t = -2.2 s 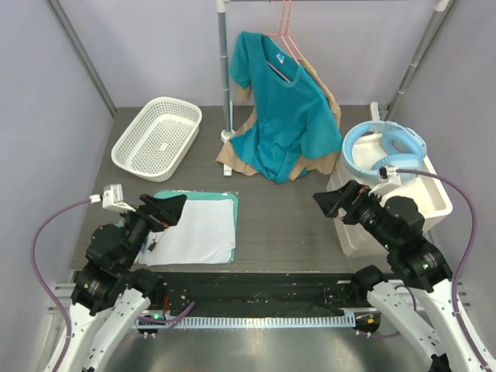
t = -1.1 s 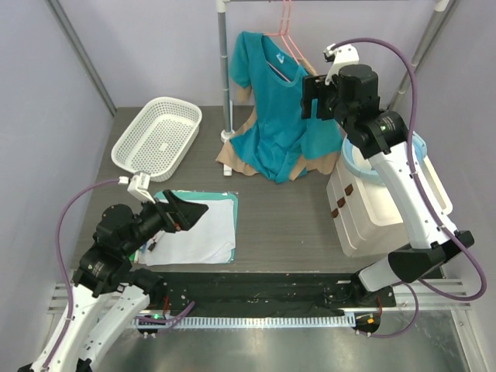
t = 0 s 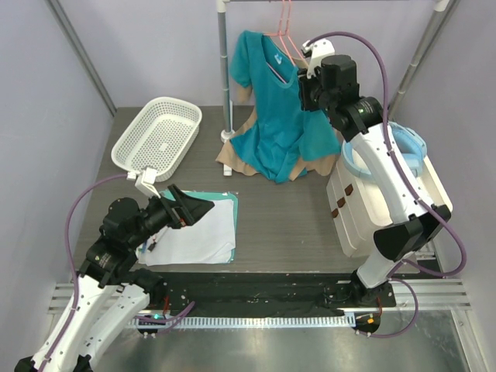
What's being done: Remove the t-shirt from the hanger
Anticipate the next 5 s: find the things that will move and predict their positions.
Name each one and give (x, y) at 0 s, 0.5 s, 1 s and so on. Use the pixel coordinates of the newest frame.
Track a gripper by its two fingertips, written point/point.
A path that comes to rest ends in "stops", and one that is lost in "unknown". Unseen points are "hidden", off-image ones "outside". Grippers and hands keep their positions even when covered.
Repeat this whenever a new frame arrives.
teal t-shirt: (282, 111) (278, 110) (277, 109) (280, 108) (284, 109) (286, 128) (294, 148) (300, 164) (303, 173) (305, 175) (306, 178)
pink wire hanger: (283, 58) (281, 57) (281, 57) (288, 53) (297, 53) (300, 80) (308, 113) (312, 139) (312, 144) (311, 147) (312, 151)
robot's left gripper: (197, 205)/(213, 202) (197, 208)/(213, 204) (201, 208)/(216, 206) (206, 210)/(220, 207) (207, 210)/(221, 207) (223, 205)/(236, 200) (238, 175)/(253, 175) (265, 136)/(285, 139) (271, 130)/(288, 134) (276, 126)/(285, 128) (276, 126)/(276, 126)
robot's right gripper: (300, 95)/(309, 92) (295, 84)/(297, 83) (293, 87)/(294, 87) (299, 82)/(300, 82) (313, 88)/(314, 87) (315, 113)/(316, 113) (324, 154)/(324, 154) (331, 176)/(332, 176) (327, 179)/(328, 179) (327, 184)/(328, 184) (329, 186)/(329, 186)

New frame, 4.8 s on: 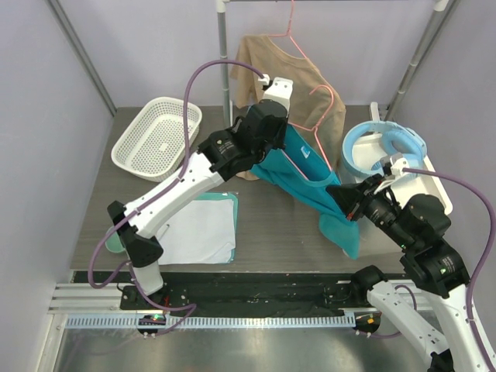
teal t-shirt: (305, 177) (306, 182) (307, 188) (308, 191) (306, 190) (303, 192) (309, 195) (306, 194) (300, 195) stops
pink wire hanger: (311, 150) (314, 157) (315, 166) (318, 169) (316, 168) (312, 164) (312, 147) (302, 128) (287, 122) (283, 124) (280, 125)
robot's left gripper: (278, 127)/(279, 127) (261, 114)/(261, 114) (257, 122)/(257, 122) (255, 124)/(255, 124) (252, 122)/(253, 122) (250, 122)/(250, 122) (248, 147)/(248, 147) (237, 163)/(249, 163) (255, 155)/(270, 155) (294, 142)/(309, 142) (304, 133)/(314, 132)
robot's right gripper: (328, 186)/(329, 185) (333, 194)/(334, 193) (339, 204)/(340, 204) (349, 206)/(350, 206) (346, 205)/(347, 205) (343, 203)/(344, 203) (343, 191)/(344, 191) (328, 169)/(329, 169) (314, 161)/(315, 161) (308, 164)/(309, 163) (307, 168)/(308, 167)

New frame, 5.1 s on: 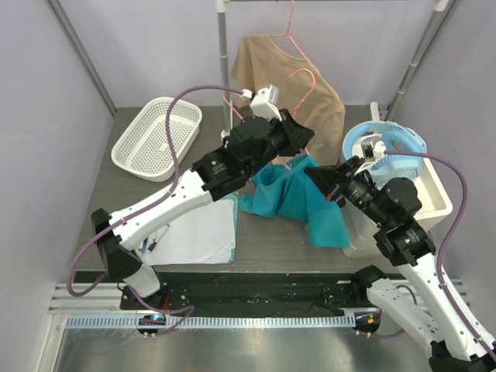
teal t-shirt: (297, 198) (288, 201) (288, 217) (291, 228) stops
pink wire hanger: (279, 125) (285, 109) (282, 110) (279, 118) (282, 122) (281, 123) (283, 102) (286, 73) (268, 47) (253, 50) (250, 56)
robot's left gripper: (310, 132)/(313, 132) (315, 123)/(315, 123) (312, 119)/(313, 119) (297, 129)/(298, 128) (309, 128)/(309, 128) (312, 128)/(313, 128) (255, 152)/(273, 151) (192, 186)/(210, 183) (190, 191)/(210, 188) (183, 193)/(200, 190) (188, 196)/(208, 192)
robot's right gripper: (307, 168)/(308, 168) (301, 171)/(311, 164) (304, 186)/(324, 176) (306, 197)/(322, 185) (299, 189)/(310, 180) (304, 180)/(305, 180) (306, 158)/(307, 158) (305, 134)/(306, 134) (281, 100)/(282, 100) (261, 94)/(262, 94) (252, 102)/(261, 101)

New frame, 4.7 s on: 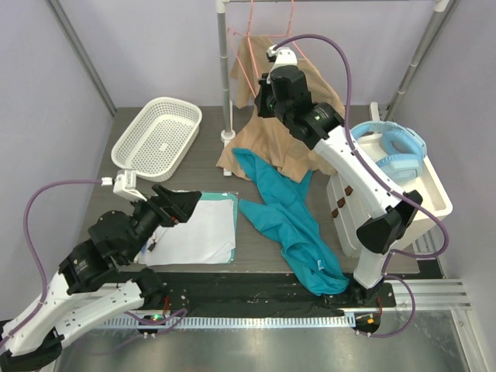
teal t-shirt: (290, 225) (290, 225) (290, 225) (290, 225) (290, 225) (290, 225) (291, 225) (278, 216) (222, 173) (169, 122) (163, 111)
pink wire hanger: (249, 56) (251, 55) (252, 56) (256, 58) (259, 58) (257, 59) (256, 59) (254, 58) stops
robot's left gripper: (183, 194)/(201, 191) (192, 196)/(212, 192) (208, 196)/(235, 196) (251, 203)/(279, 200) (273, 212)/(299, 203) (273, 225)/(293, 214) (282, 220)/(283, 220) (279, 198)/(279, 198) (216, 152)/(216, 152) (164, 77)/(165, 77) (139, 68)/(139, 68)
robot's right gripper: (258, 100)/(259, 100) (247, 112)/(272, 108) (289, 155)/(316, 148) (305, 168)/(331, 163) (307, 170)/(333, 165) (322, 171)/(348, 166) (331, 174)/(356, 170) (330, 176)/(355, 173) (327, 178)/(353, 175) stops

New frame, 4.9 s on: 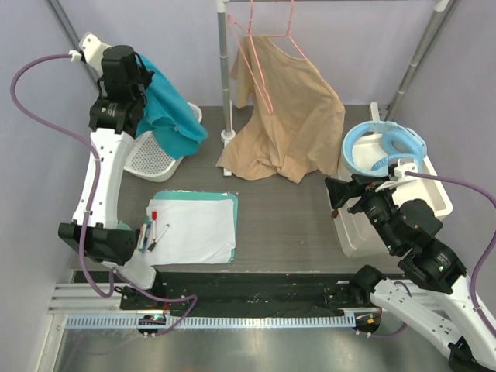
teal t-shirt: (163, 110) (165, 117) (167, 143) (165, 146) (153, 136) (154, 139) (156, 145) stops
robot's left gripper: (140, 69)/(140, 68) (140, 70)/(140, 70) (151, 117)/(152, 117) (136, 135)/(136, 134) (120, 107)/(120, 107) (147, 112)/(147, 112) (176, 133)/(176, 132) (159, 140)/(169, 125) (176, 158)/(187, 146) (230, 184)/(242, 183) (247, 215)/(259, 217)
robot's right gripper: (326, 177)/(351, 174) (325, 178)/(350, 174) (325, 178)/(350, 174) (324, 178)/(349, 175) (320, 179)/(345, 175) (317, 179)/(342, 175) (312, 179)/(336, 174) (311, 180)/(334, 175) (310, 181)/(334, 176) (305, 168)/(331, 164) (313, 110)/(344, 109)

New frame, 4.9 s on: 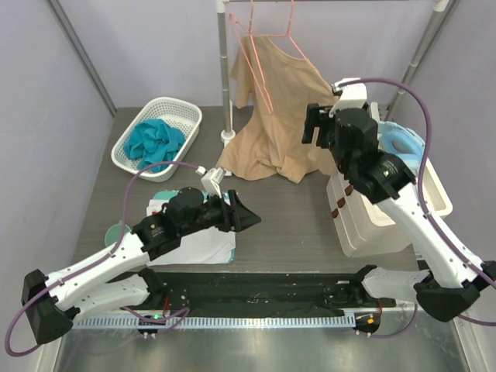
tan t-shirt: (285, 115) (284, 115) (280, 115) (279, 116) (286, 119) (297, 129) (304, 169) (309, 193) (311, 197) stops
pink wire hanger: (289, 57) (288, 57) (286, 57) (289, 56) (302, 60) (320, 77) (318, 130) (320, 160) (323, 164) stops
robot's left gripper: (247, 216)/(259, 217) (234, 209)/(248, 211) (232, 204)/(246, 206) (236, 204)/(250, 206) (236, 205)/(252, 206) (239, 205)/(254, 206) (256, 178)/(272, 178) (282, 152)/(301, 151) (291, 144)/(305, 143) (292, 144)/(305, 143) (296, 139)/(300, 139)
robot's right gripper: (309, 122)/(339, 120) (312, 82)/(339, 77) (304, 86)/(316, 82) (300, 87)/(301, 86) (316, 83)/(318, 83) (327, 119)/(328, 119) (322, 182)/(324, 181) (331, 199)/(332, 198) (331, 203)/(332, 203) stops

